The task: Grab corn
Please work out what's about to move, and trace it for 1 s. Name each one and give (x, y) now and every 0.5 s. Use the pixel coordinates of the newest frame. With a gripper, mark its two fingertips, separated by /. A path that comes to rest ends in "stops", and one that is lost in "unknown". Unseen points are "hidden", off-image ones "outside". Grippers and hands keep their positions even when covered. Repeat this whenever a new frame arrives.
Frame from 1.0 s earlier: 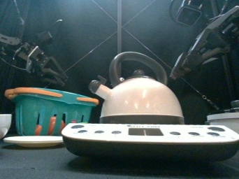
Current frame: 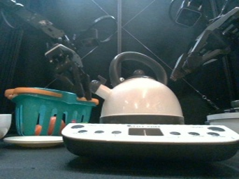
left gripper: (81, 98)/(89, 100) (74, 131)/(86, 130) (71, 137)/(84, 135)

